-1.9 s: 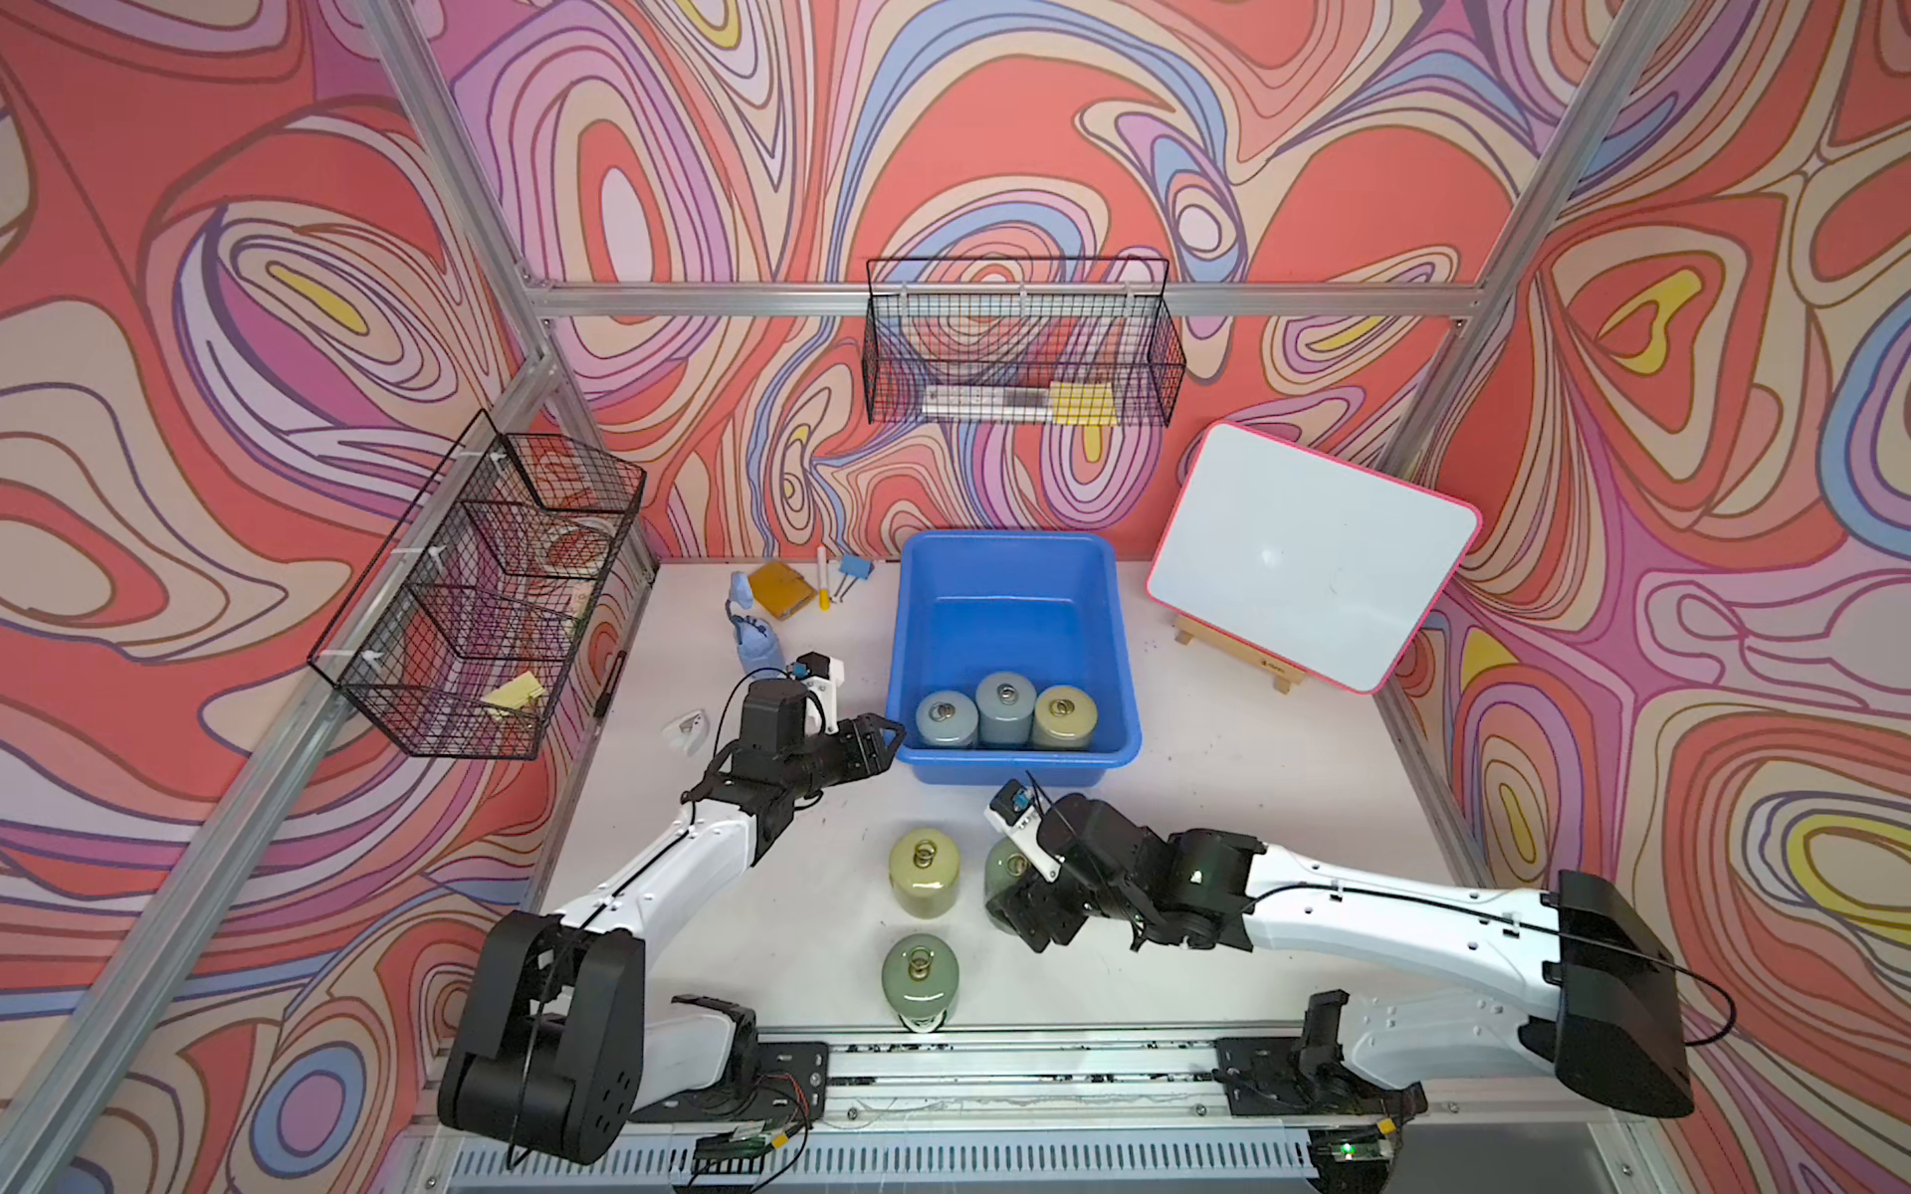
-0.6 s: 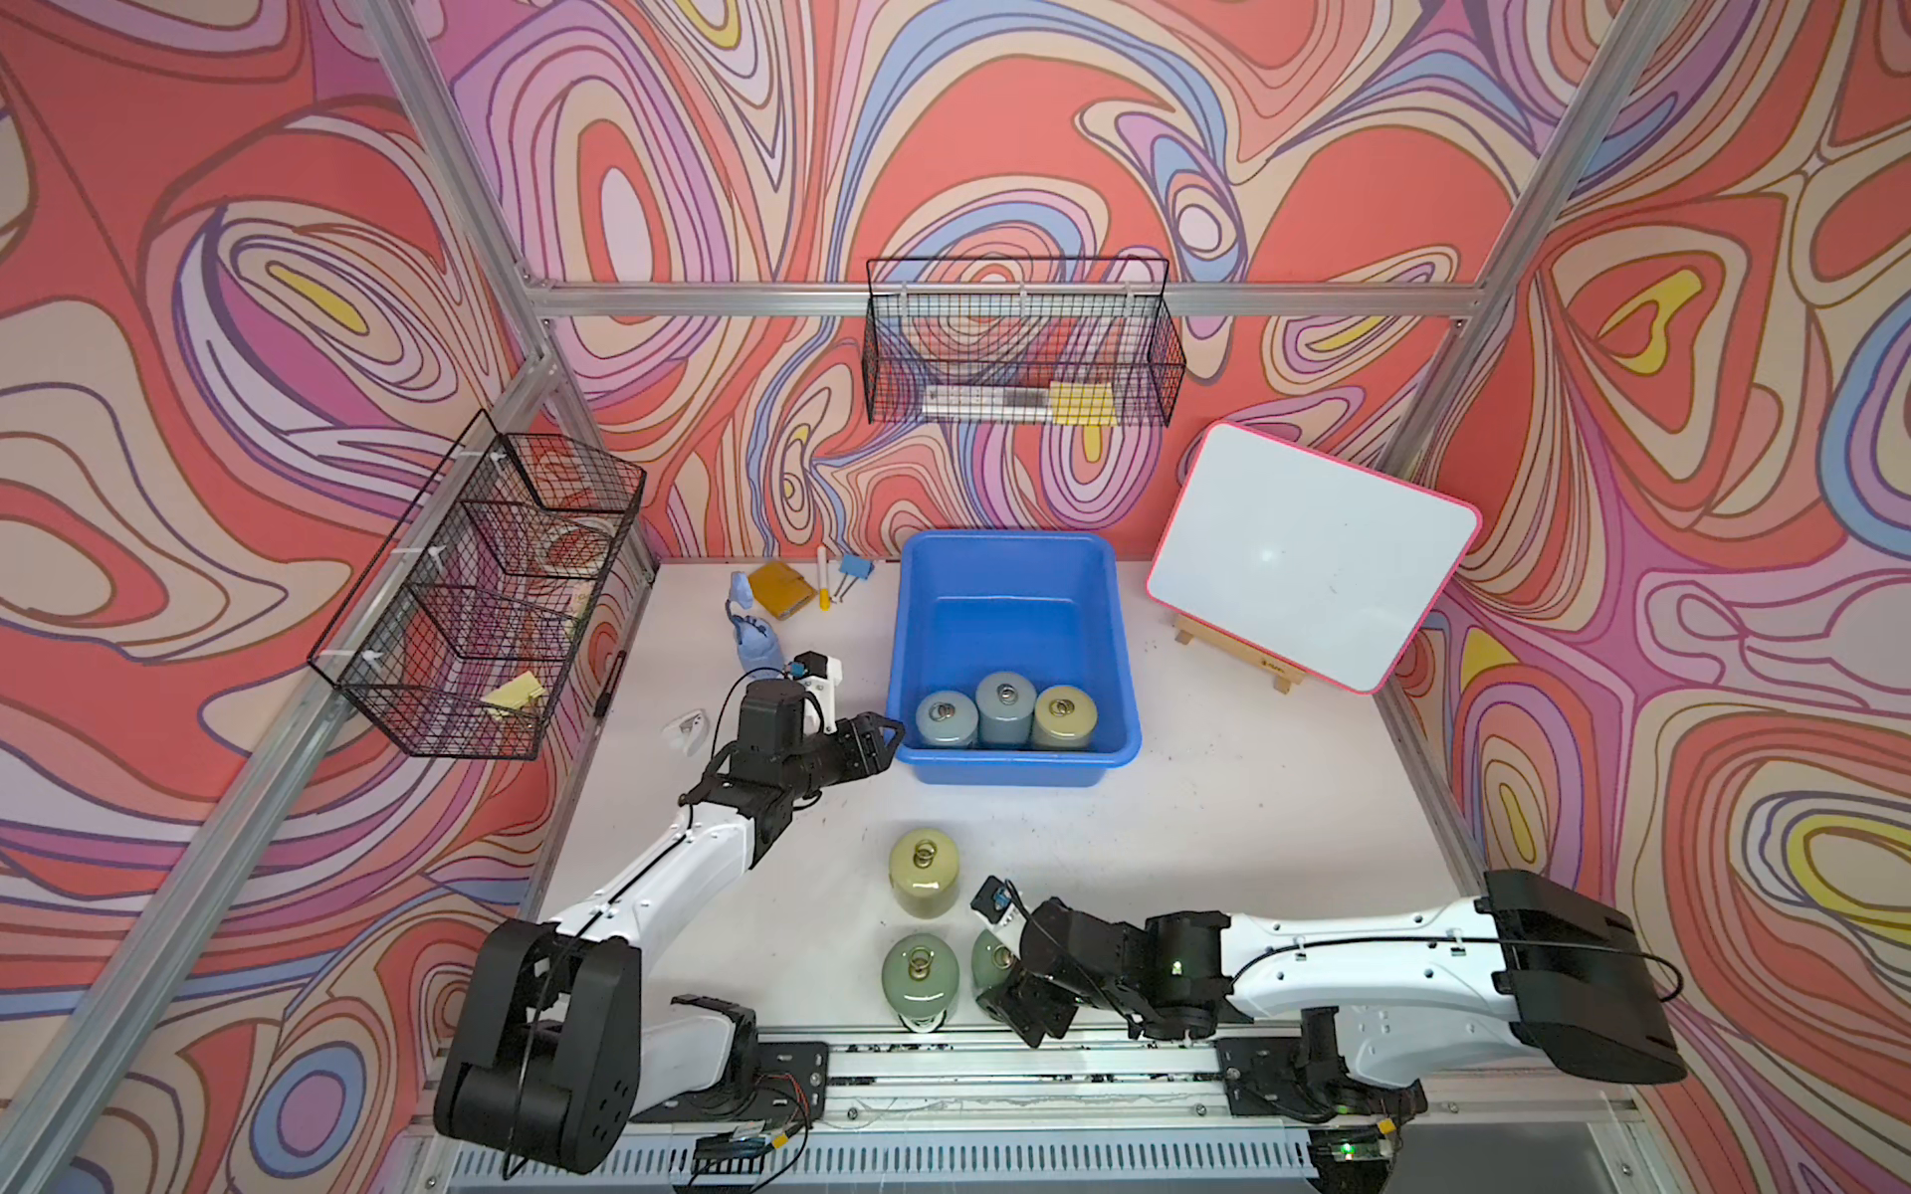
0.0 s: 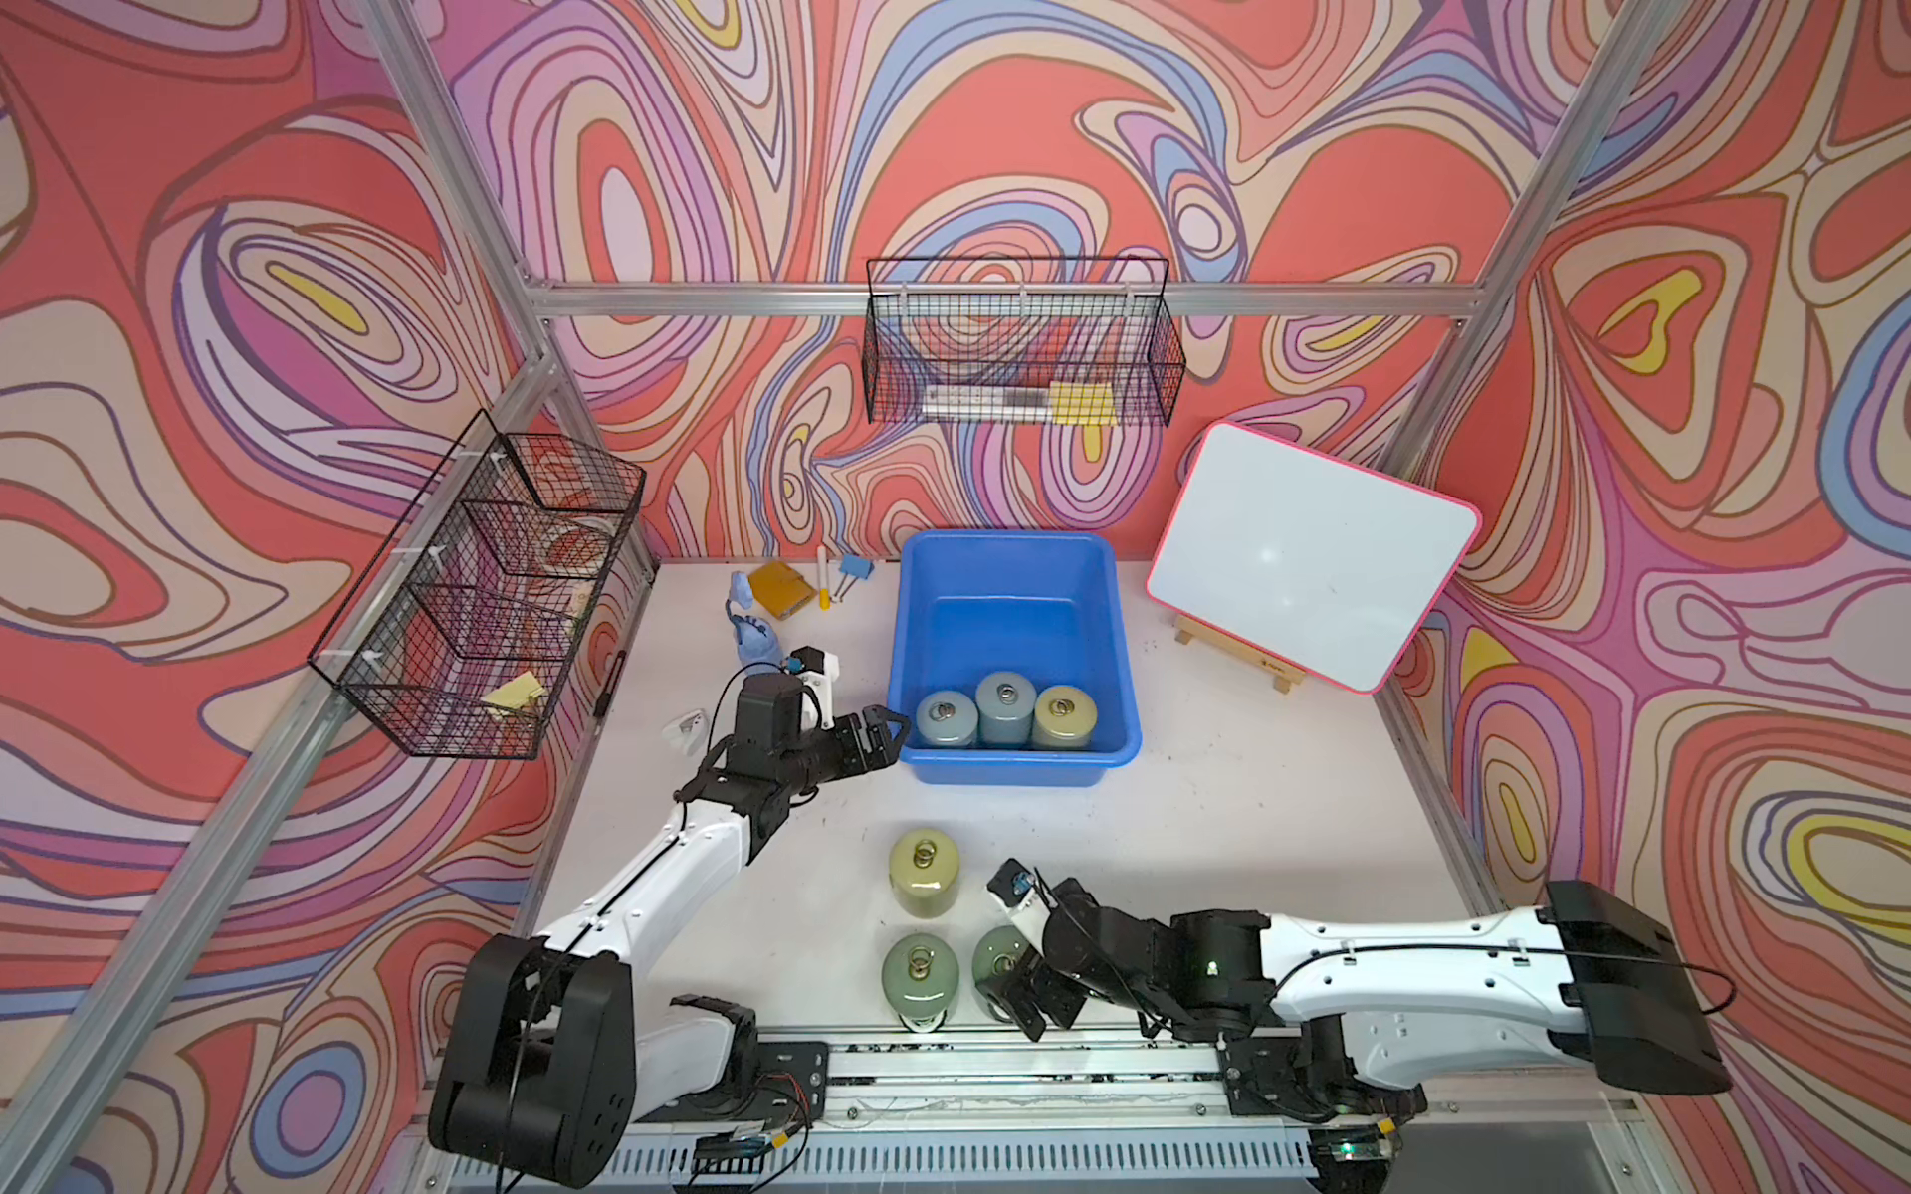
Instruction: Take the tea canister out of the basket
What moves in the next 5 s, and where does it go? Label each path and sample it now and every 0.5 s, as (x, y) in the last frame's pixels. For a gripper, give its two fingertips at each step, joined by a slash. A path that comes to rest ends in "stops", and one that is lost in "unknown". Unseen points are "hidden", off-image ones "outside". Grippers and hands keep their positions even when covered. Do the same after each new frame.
robot's left gripper: (857, 736)/(907, 723) (874, 673)/(939, 666) (946, 660)/(1013, 673) (980, 672)/(1038, 711) (983, 680)/(1029, 729) (986, 676)/(1029, 726) (990, 677)/(1023, 713) (987, 675)/(1023, 714) (981, 685)/(1020, 725) (980, 685)/(1018, 723) (976, 667)/(1016, 706)
robot's right gripper: (983, 985)/(1032, 911) (1048, 838)/(1123, 800) (1141, 750)/(1224, 745) (1151, 726)/(1230, 727) (1146, 732)/(1223, 732) (1167, 726)/(1246, 733) stops

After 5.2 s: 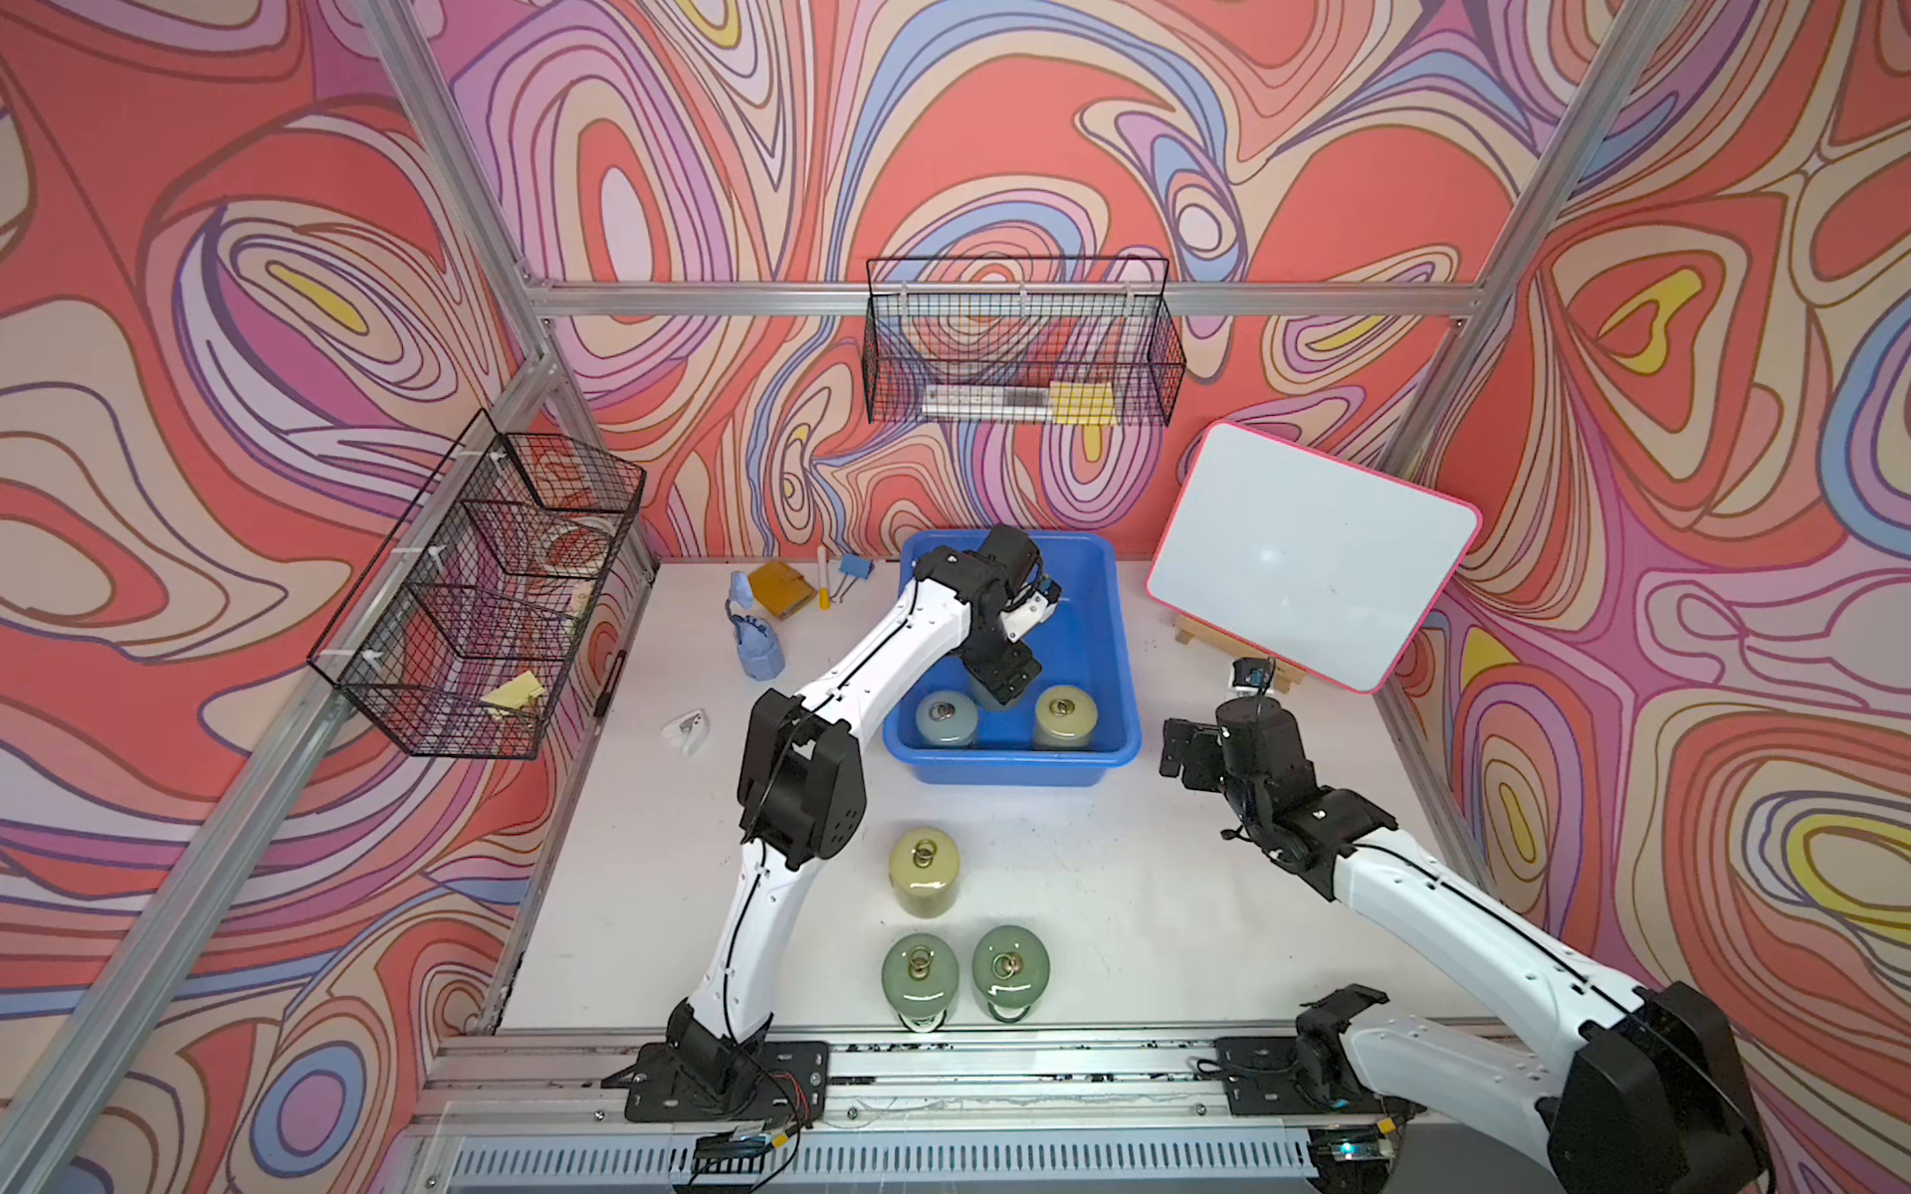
blue-grey tea canister: (1000, 672) hidden hidden hidden hidden hidden hidden hidden hidden hidden (1024, 857)
robot's left gripper: (975, 652)/(1017, 691) (972, 638)/(1019, 679) (987, 667)/(1037, 715) (1007, 753)/(1056, 808) (1004, 804)/(1054, 858) (1001, 823)/(1050, 876) (1003, 825)/(1051, 877) (999, 835)/(1045, 886) (997, 828)/(1050, 884) (1004, 789)/(1063, 850) (953, 703)/(1027, 746)

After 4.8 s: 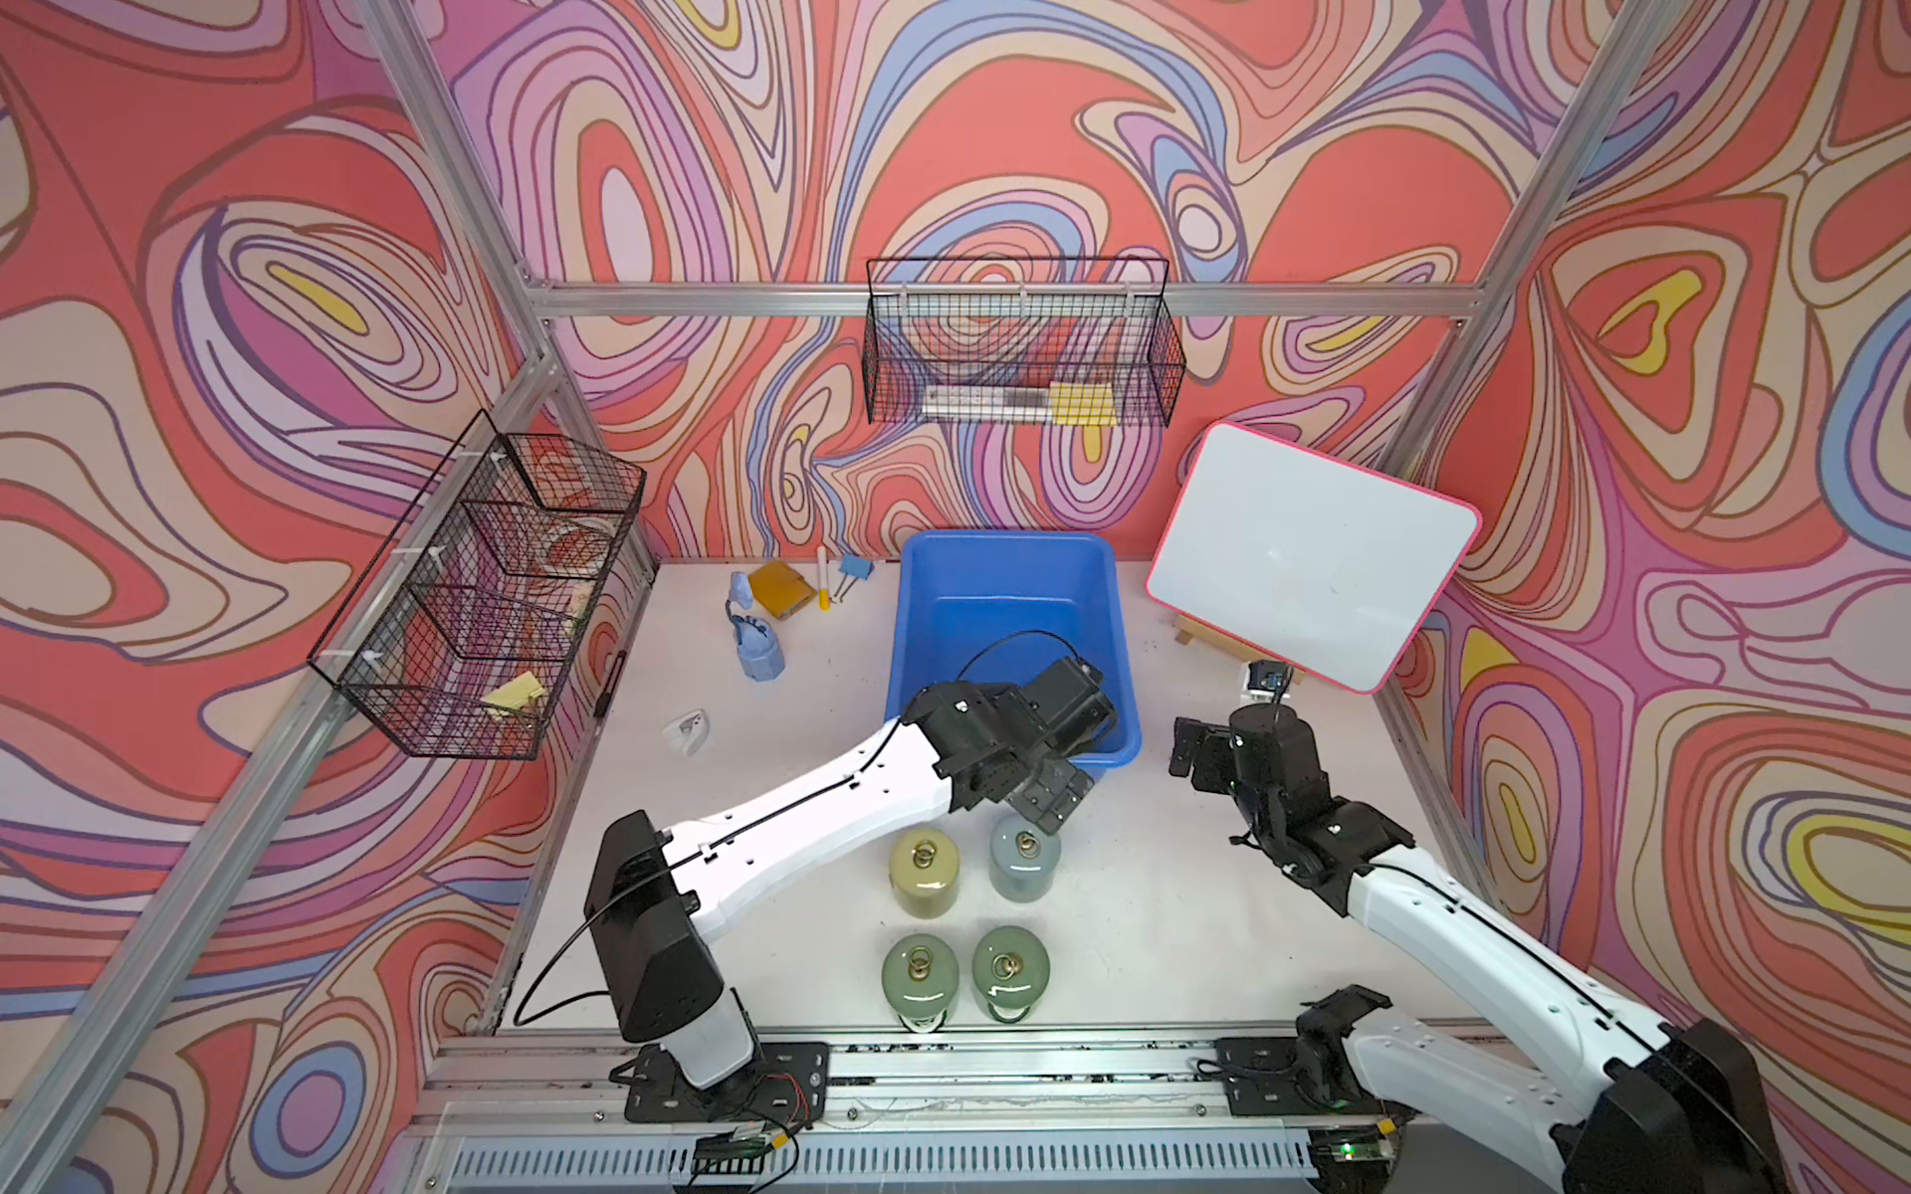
blue-grey tea canister: hidden hidden (947, 719) (947, 719) (947, 719) (947, 719) (953, 718) (959, 714) (962, 704) (966, 694) (974, 685)
robot's left gripper: (991, 733)/(1058, 789) (924, 693)/(1001, 720) (923, 697)/(1000, 701) (911, 699)/(984, 695) (909, 715)/(980, 713) (923, 726)/(992, 725) (930, 721)/(994, 722) (932, 718)/(991, 721) (931, 710)/(991, 716) (938, 671)/(1001, 676) (936, 656)/(1001, 662)

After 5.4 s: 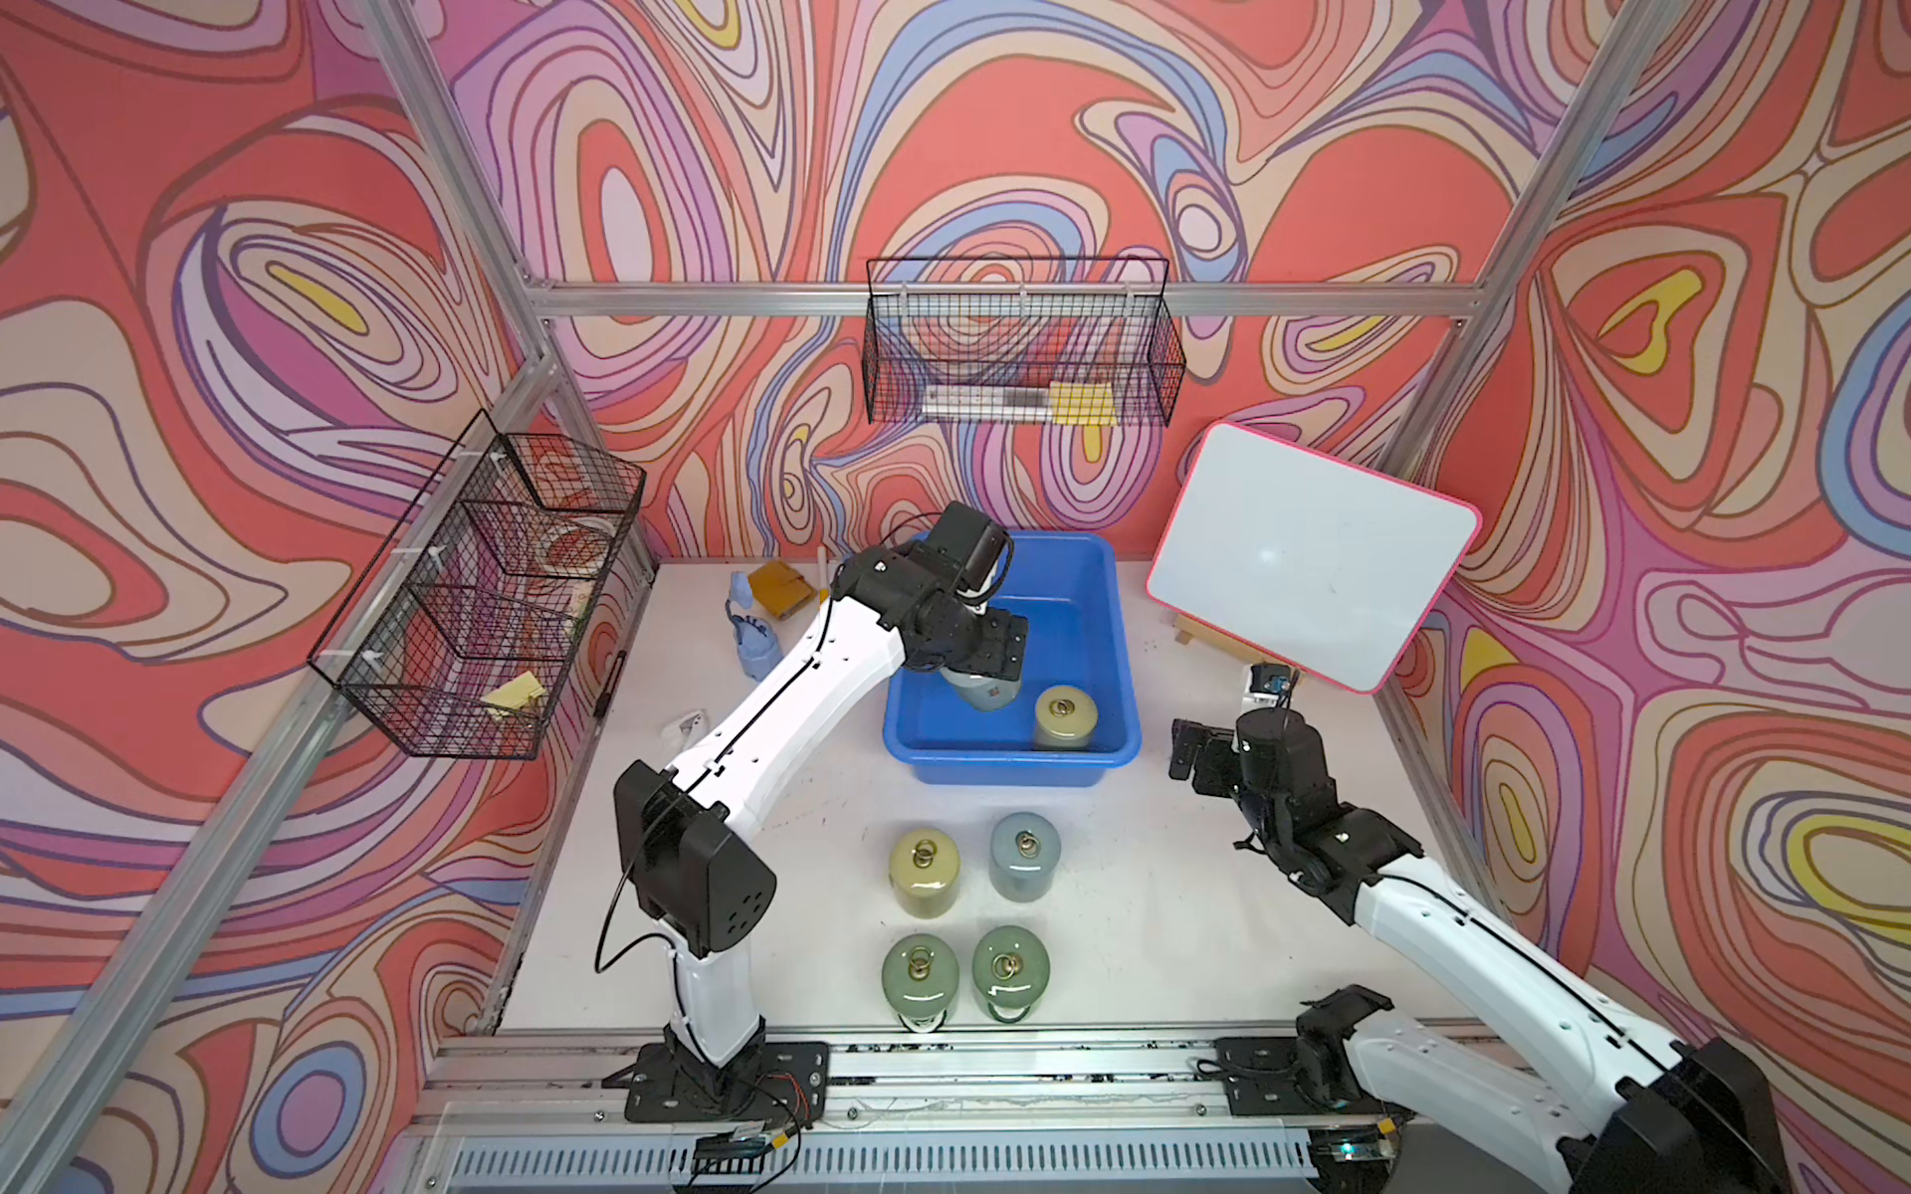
blue-grey tea canister: (982, 675) (1041, 743) (1099, 812) (1123, 898) (1135, 940) (1129, 955) (1117, 959) stops
robot's left gripper: (951, 650)/(1018, 659) (1027, 688)/(1094, 714) (1080, 765)/(1144, 812) (1104, 845)/(1161, 908) (1127, 891)/(1178, 960) (1120, 907)/(1169, 975) (1109, 920)/(1156, 988) (1104, 927)/(1151, 995) (1101, 915)/(1159, 992) (1114, 857)/(1178, 933) (1051, 711)/(1127, 764)
robot's right gripper: (1179, 724)/(1259, 735) (1204, 722)/(1286, 739) (1221, 718)/(1304, 739) (1258, 709)/(1329, 745) (1244, 707)/(1307, 742) (1251, 700)/(1315, 736) (1255, 699)/(1320, 736) (1256, 700)/(1320, 738) (1258, 700)/(1322, 737) (1257, 699)/(1321, 736) (1245, 701)/(1307, 733)

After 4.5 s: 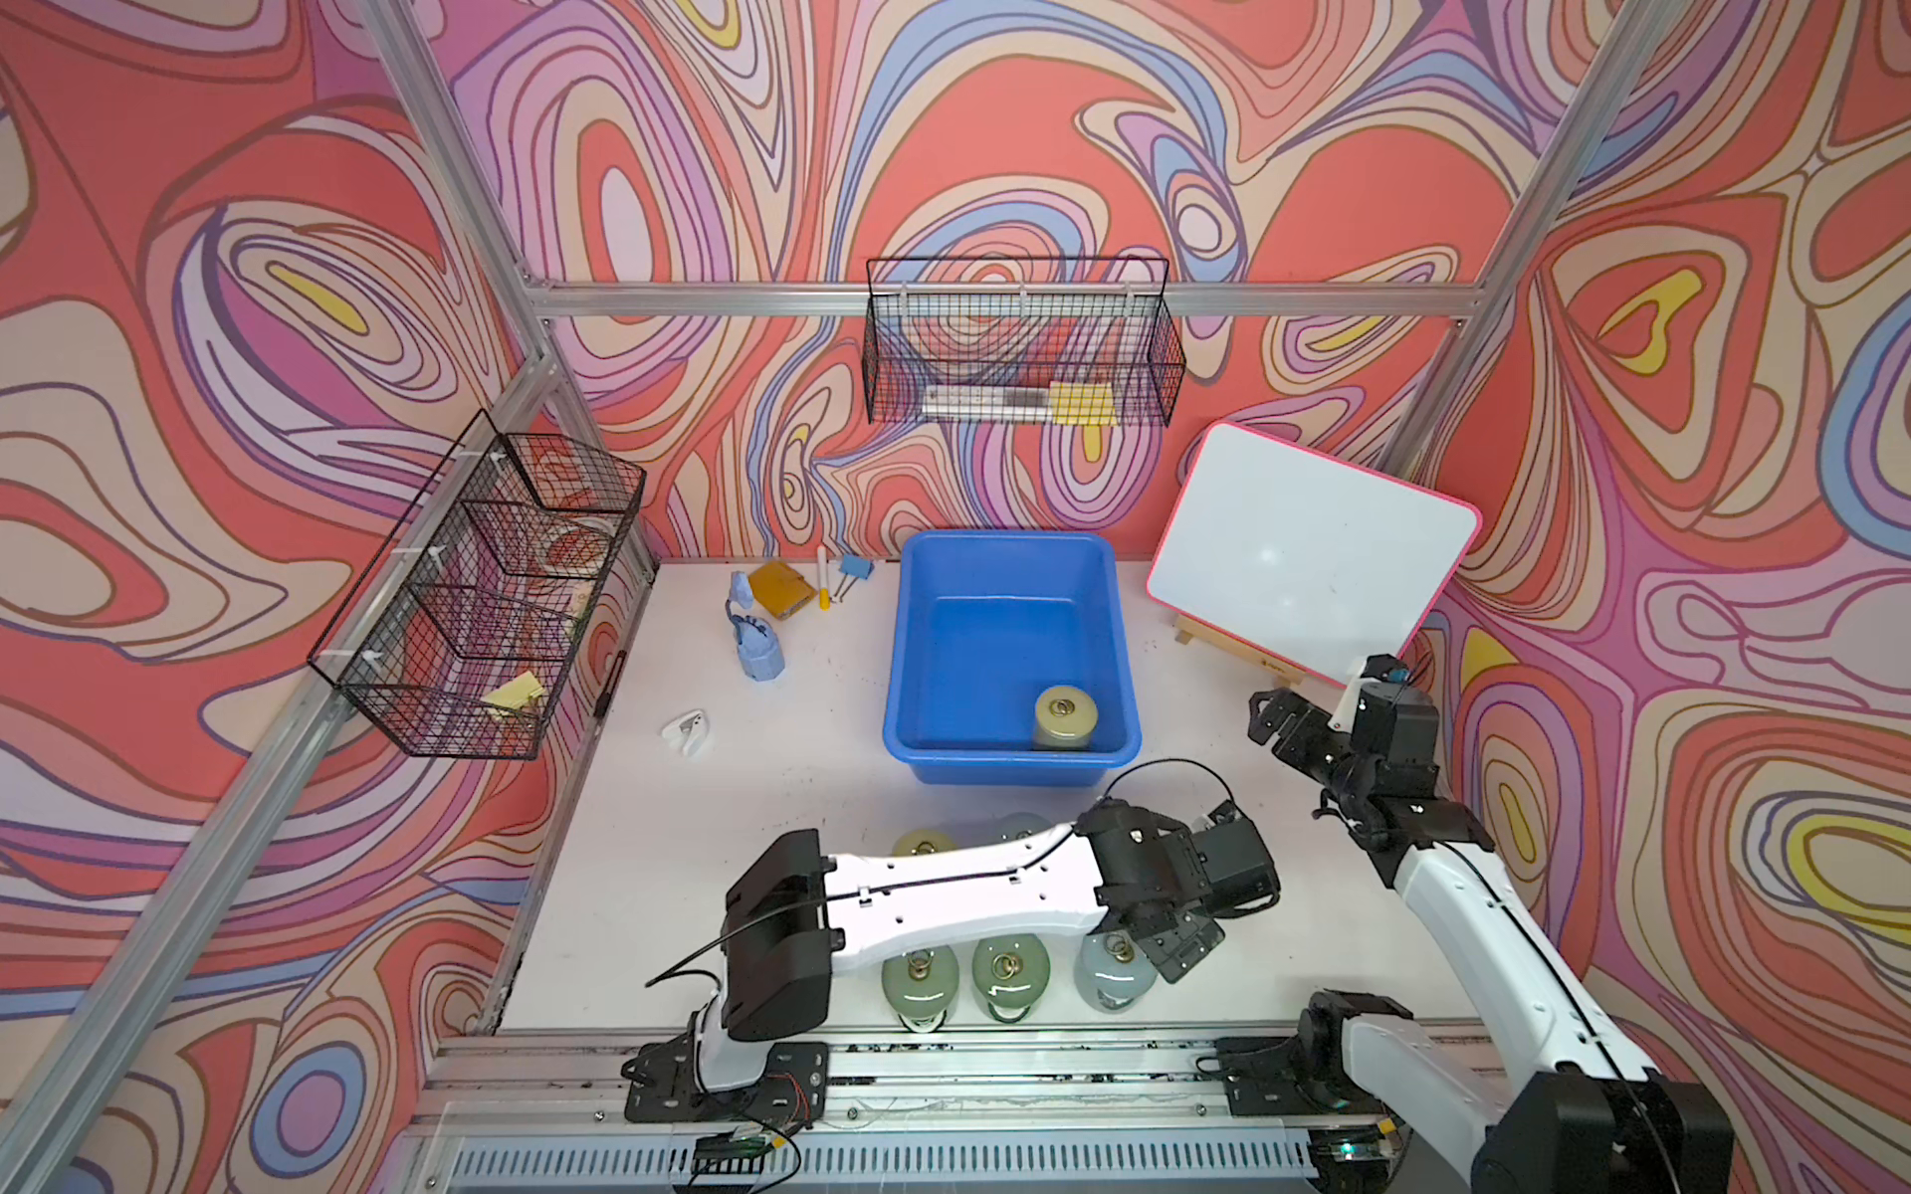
robot's left gripper: (1114, 857)/(1178, 933) (1051, 711)/(1127, 764) (1017, 670)/(1089, 708) (1023, 673)/(1091, 703) (1031, 692)/(1095, 720) (1035, 702)/(1096, 728) (1032, 697)/(1089, 719) (1032, 700)/(1092, 723) (1033, 704)/(1088, 726) (1029, 699)/(1084, 722) (1028, 658)/(1087, 682)

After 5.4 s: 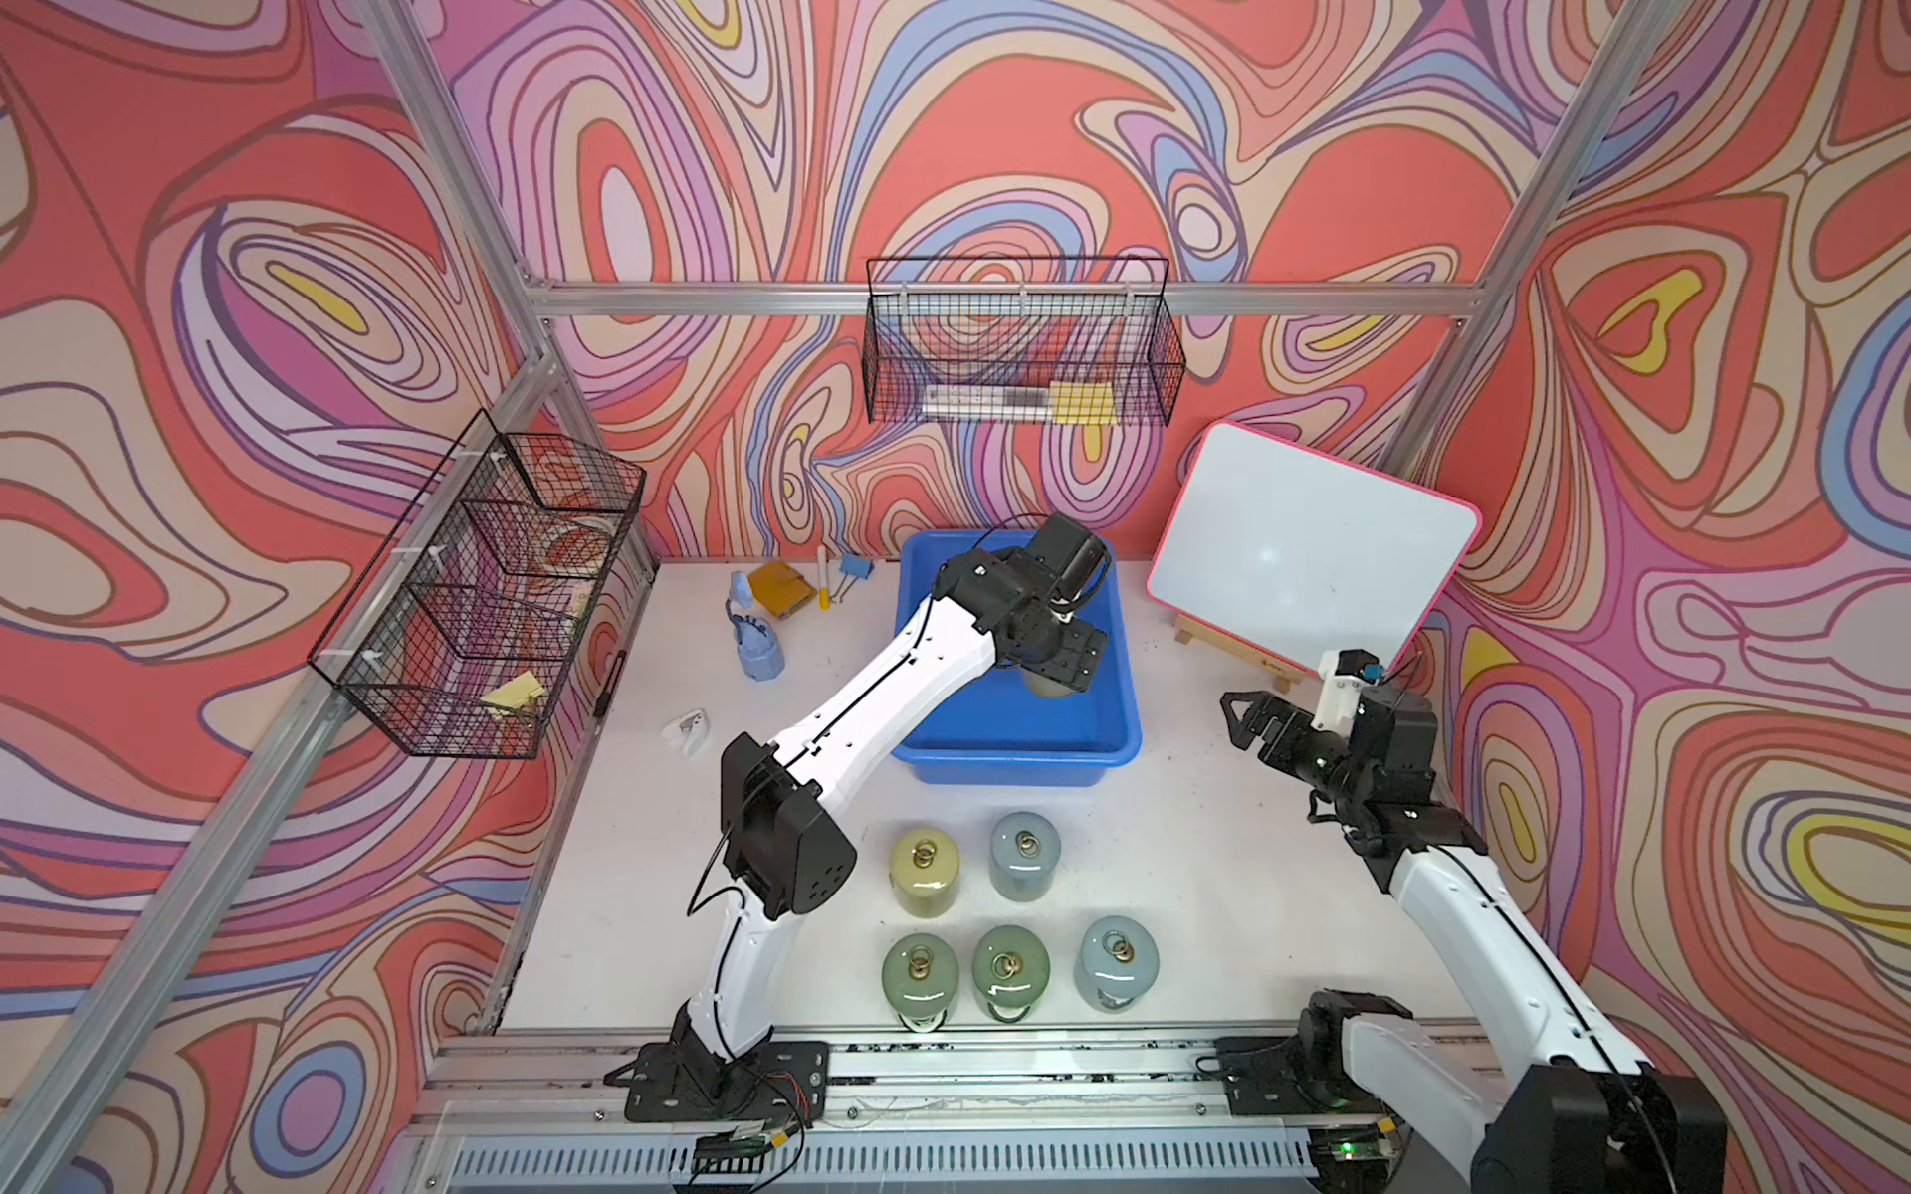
yellow tea canister: (1051, 666) (1076, 695) (1138, 773) (1146, 822) (1139, 834) (1133, 842) stops
robot's left gripper: (1021, 639)/(1084, 664) (1047, 665)/(1111, 696) (1112, 733)/(1177, 778) (1117, 784)/(1180, 832) (1110, 798)/(1171, 842) (1105, 806)/(1164, 849) (1102, 817)/(1158, 860) (1101, 827)/(1158, 868) (1100, 829)/(1164, 874) (1103, 814)/(1173, 862) (1088, 741)/(1167, 789)
robot's right gripper: (1227, 699)/(1286, 726) (1230, 701)/(1289, 728) (1246, 700)/(1308, 731) (1254, 702)/(1318, 735) (1259, 704)/(1323, 738) stops

